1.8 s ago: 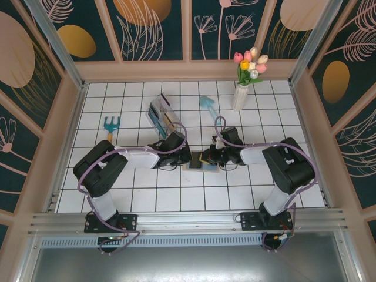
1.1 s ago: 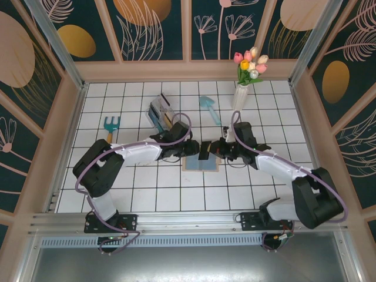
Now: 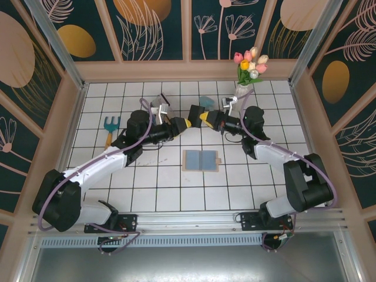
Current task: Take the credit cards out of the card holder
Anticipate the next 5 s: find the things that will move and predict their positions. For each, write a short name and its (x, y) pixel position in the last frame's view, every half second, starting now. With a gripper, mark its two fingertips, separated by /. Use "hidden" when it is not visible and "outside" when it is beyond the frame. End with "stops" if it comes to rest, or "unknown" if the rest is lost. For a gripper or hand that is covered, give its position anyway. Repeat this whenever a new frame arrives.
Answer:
black credit card: (196, 116) (193, 117) (191, 119) (169, 115) hidden hidden hidden hidden hidden hidden hidden
robot's left gripper: (185, 128)/(190, 124) (187, 125)/(188, 122) (188, 124)/(188, 124) (167, 121)/(167, 121) (154, 120)/(155, 120) (156, 114)/(156, 114) (154, 114)/(154, 114) (154, 112)/(155, 112) (155, 112)/(155, 112) (155, 112)/(156, 112) (154, 113)/(158, 112)
robot's right gripper: (201, 116)/(201, 116) (198, 117)/(198, 117) (198, 117)/(198, 118) (201, 119)/(207, 124) (205, 124)/(214, 130) (210, 130)/(218, 136) stops

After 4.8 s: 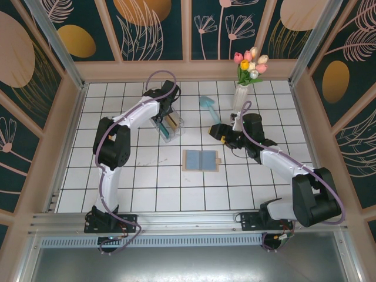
robot's left gripper: (154, 113)/(158, 112) (154, 110)/(158, 108) (151, 110)/(154, 108) (150, 138)/(153, 136) (147, 148)/(152, 145) (148, 150)/(152, 147) (152, 151)/(156, 148) (156, 150)/(160, 148) (173, 154)/(177, 152) (189, 155)/(192, 154) (187, 156)/(192, 154)
robot's right gripper: (209, 131)/(217, 137) (209, 131)/(217, 137) (209, 132)/(217, 138) (197, 136)/(208, 140) (186, 152)/(201, 152) (191, 157)/(202, 156) (195, 157)/(204, 158) (201, 151)/(206, 152) (214, 153)/(222, 156) (215, 155)/(223, 158) (214, 157)/(222, 160)

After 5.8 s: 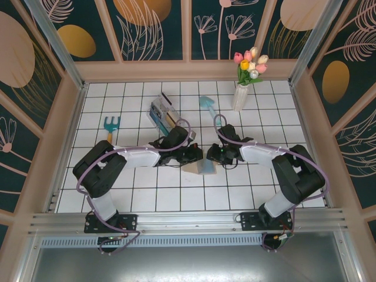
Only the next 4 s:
robot's left gripper: (203, 157)/(203, 157) (189, 152)/(195, 150) (134, 124)/(153, 116) (92, 132)/(113, 121) (82, 140)/(102, 129) (87, 137)/(109, 129) (98, 135)/(119, 130) (96, 129)/(117, 124) (97, 131)/(118, 126)
robot's right gripper: (209, 157)/(215, 159) (213, 149)/(219, 152) (238, 116)/(256, 125) (268, 113)/(287, 126) (265, 130)/(284, 138) (263, 126)/(283, 132) (258, 126)/(278, 130) stops

